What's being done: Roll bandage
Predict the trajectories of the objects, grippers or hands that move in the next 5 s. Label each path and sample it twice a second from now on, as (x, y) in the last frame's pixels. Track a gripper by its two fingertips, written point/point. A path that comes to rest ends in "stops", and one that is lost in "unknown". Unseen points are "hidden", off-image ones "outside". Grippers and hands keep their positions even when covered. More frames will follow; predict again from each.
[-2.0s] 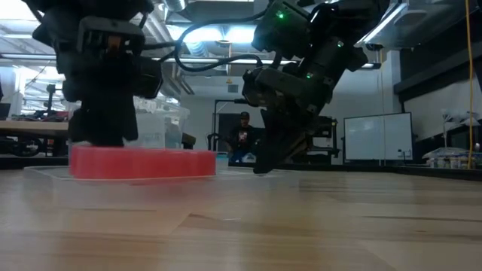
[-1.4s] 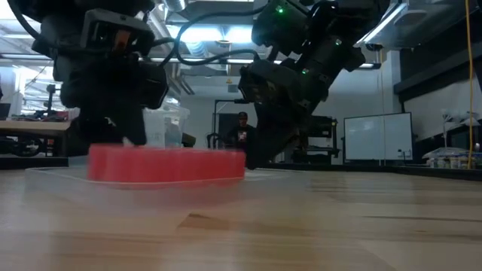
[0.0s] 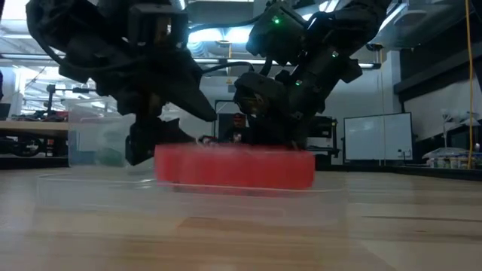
pink flower-shaped container: (234, 168) (234, 169) (226, 169) (180, 163) (162, 159) (170, 157) (173, 157) (175, 156) (150, 149) (120, 145) (131, 117)
clear plastic lid with black handle: (192, 195) (192, 195) (180, 195) (152, 194) (136, 193) (134, 192) (132, 191) (130, 189) (135, 188) (137, 187) (141, 186)
robot's left gripper: (203, 156)/(213, 123) (201, 155)/(210, 122) (192, 168)/(202, 139) (170, 180)/(178, 154) (151, 176)/(153, 142) (157, 173)/(166, 138) (150, 184)/(159, 155) (164, 164)/(168, 144) (158, 166)/(156, 149) (154, 187)/(146, 176) (147, 156)/(146, 142)
robot's right gripper: (241, 185)/(243, 186) (241, 185)/(242, 186) (241, 185)/(241, 186) (200, 197)/(200, 197) (192, 187)/(192, 187) (193, 185)/(194, 186) (196, 184)/(196, 184) (197, 181)/(198, 182) (197, 180)/(198, 180) stops

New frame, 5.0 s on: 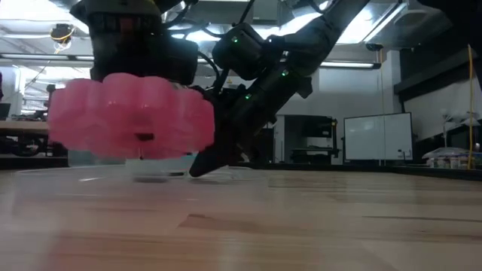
pink flower-shaped container: (131, 117) (78, 123) (49, 139) (39, 157) (36, 169) stops
clear plastic lid with black handle: (141, 186) (151, 185) (151, 185) (145, 186) (140, 186) (136, 184) (136, 184) (136, 184) (136, 184) (135, 184) (128, 184)
robot's left gripper: (147, 156)/(146, 142) (101, 136)/(98, 132) (77, 138)/(69, 140) (69, 148)/(59, 152) (74, 149)/(58, 152) (86, 151)/(67, 152) (100, 148)/(80, 147) (100, 143)/(84, 141) (94, 130)/(59, 124) (80, 165)/(42, 173) (78, 166)/(50, 174)
robot's right gripper: (195, 178)/(195, 179) (206, 190)/(207, 190) (208, 191)/(208, 191) (201, 188)/(202, 188) (196, 184)/(198, 185) (175, 163)/(187, 171) (186, 116)/(193, 123) (260, 131)/(262, 133) (277, 174)/(274, 169) (274, 185)/(272, 173) (253, 185)/(254, 175)

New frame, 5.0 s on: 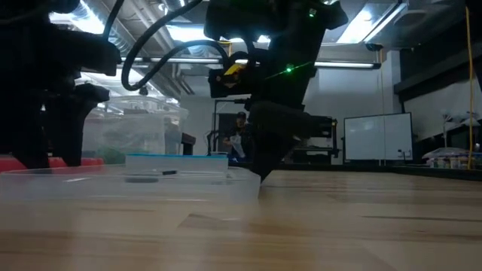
pink flower-shaped container: (36, 169) (36, 169) (36, 169) (36, 169) (32, 169) (24, 168) (21, 168) (19, 168) (17, 168) stops
clear plastic lid with black handle: (128, 184) (136, 181) (132, 182) (122, 184) (110, 182) (105, 171) (99, 154) (87, 123) (79, 94) (80, 88) (73, 84)
robot's left gripper: (78, 166)/(50, 174) (84, 160)/(67, 168) (84, 161)/(69, 168) (58, 169)/(31, 176) (61, 183)/(36, 193) (53, 186)/(22, 197) (52, 186)/(20, 197) (47, 188)/(12, 199) (45, 188)/(9, 199) (51, 188)/(13, 199) (64, 187)/(26, 198)
robot's right gripper: (253, 185)/(254, 175) (255, 186)/(256, 176) (255, 186)/(256, 176) (252, 186)/(253, 177) (240, 185)/(244, 177) (225, 163)/(228, 160) (218, 142)/(219, 141) (183, 82)/(185, 83) (156, 58)/(159, 60) (130, 57)/(134, 60) (118, 43)/(122, 47)

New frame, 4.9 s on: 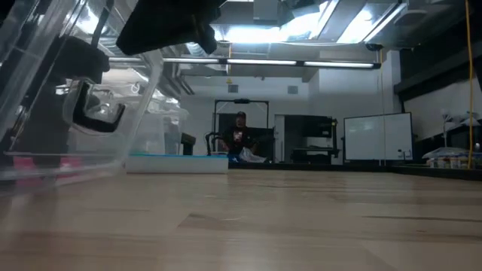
clear plastic lid with black handle: (68, 84) (93, 83) (136, 84) (145, 84) (136, 81) (88, 78) (43, 85) (36, 86) (36, 86) (38, 85) (43, 83)
robot's left gripper: (58, 187)/(21, 199) (80, 184)/(43, 195) (88, 182)/(51, 193) (75, 172)/(38, 179) (90, 160)/(62, 164) (87, 134)/(69, 134) (85, 135)/(69, 134) (85, 134)/(71, 134) (85, 134)/(71, 134) (105, 132)/(87, 131) (95, 141)/(73, 142)
robot's right gripper: (120, 44)/(124, 48) (115, 41)/(119, 45) (115, 41)/(119, 45) (146, 72)/(149, 76) (150, 76)/(153, 80) (153, 80)/(156, 84) (150, 78)/(153, 81) (140, 69)/(143, 73) (140, 69)/(143, 73) (136, 65)/(140, 70) (136, 65)/(139, 69)

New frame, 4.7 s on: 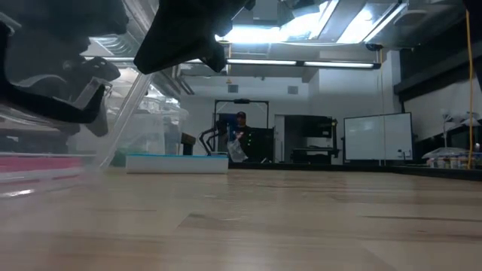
clear plastic lid with black handle: (39, 84) (46, 82) (53, 80) (53, 80) (45, 82) (48, 83) (62, 86) (84, 97) (89, 100) (80, 97) (71, 94)
robot's left gripper: (108, 133)/(84, 133) (101, 138)/(82, 140) (123, 140)/(110, 143) (111, 159)/(95, 166) (102, 128)/(86, 126) (124, 106)/(113, 103) (132, 101)/(122, 95) (123, 108)/(113, 105) (136, 95)/(125, 87) (140, 79)/(129, 66) (148, 64)/(137, 46)
robot's right gripper: (136, 65)/(140, 70) (133, 63)/(137, 67) (120, 48)/(123, 53) (120, 49)/(124, 54) (120, 49)/(123, 54) (113, 42)/(117, 47) (107, 35)/(111, 40) (128, 56)/(131, 61) (138, 65)/(141, 69) (160, 90)/(162, 93) (142, 97)/(145, 100)

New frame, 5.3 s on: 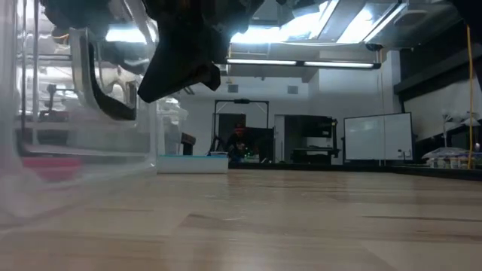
clear plastic lid with black handle: (75, 89) (57, 87) (43, 91) (49, 90) (45, 94) (30, 111) (23, 114) (23, 184) (23, 184) (26, 184) (40, 184)
robot's left gripper: (143, 71)/(133, 55) (146, 67)/(136, 50) (136, 84)/(127, 78) (144, 81)/(139, 75) (143, 81)/(137, 78) (144, 78)/(142, 77) (141, 81)/(134, 81) (135, 84)/(124, 83) outside outside outside
robot's right gripper: (140, 97)/(143, 99) (139, 95)/(142, 98) (138, 95)/(141, 98) (124, 81)/(127, 85) (127, 85)/(130, 88) (127, 84)/(130, 88) (112, 69)/(115, 73) (108, 65)/(111, 69) (144, 100)/(147, 102) (145, 116)/(147, 118) (136, 108)/(139, 111)

